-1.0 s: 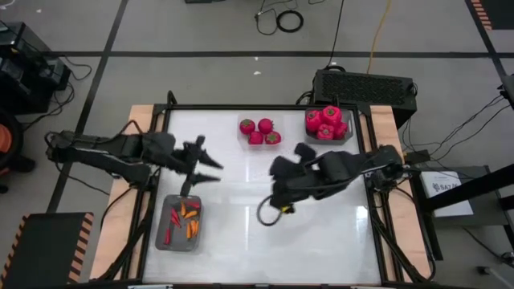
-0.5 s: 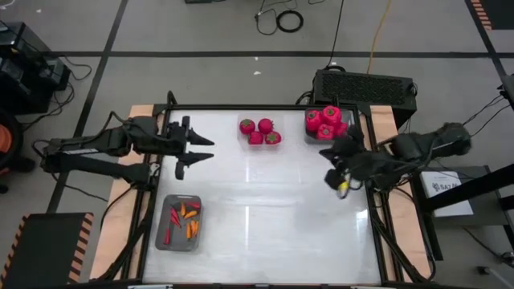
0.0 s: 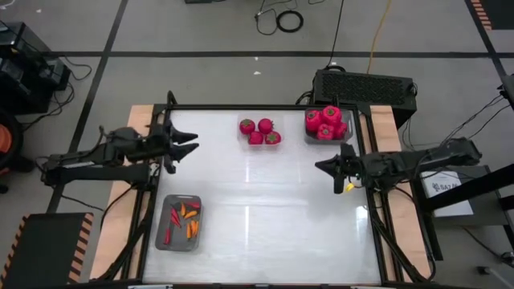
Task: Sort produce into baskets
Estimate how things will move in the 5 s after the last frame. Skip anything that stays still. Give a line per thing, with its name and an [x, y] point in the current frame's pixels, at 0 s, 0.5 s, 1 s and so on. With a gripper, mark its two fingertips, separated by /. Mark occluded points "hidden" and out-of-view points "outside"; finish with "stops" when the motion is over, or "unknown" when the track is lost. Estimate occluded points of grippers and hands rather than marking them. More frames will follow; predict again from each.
robot's left gripper: [199, 136]/[200, 144] [199, 143]/[200, 149] [205, 154]/[205, 160] [205, 155]/[206, 163] stops

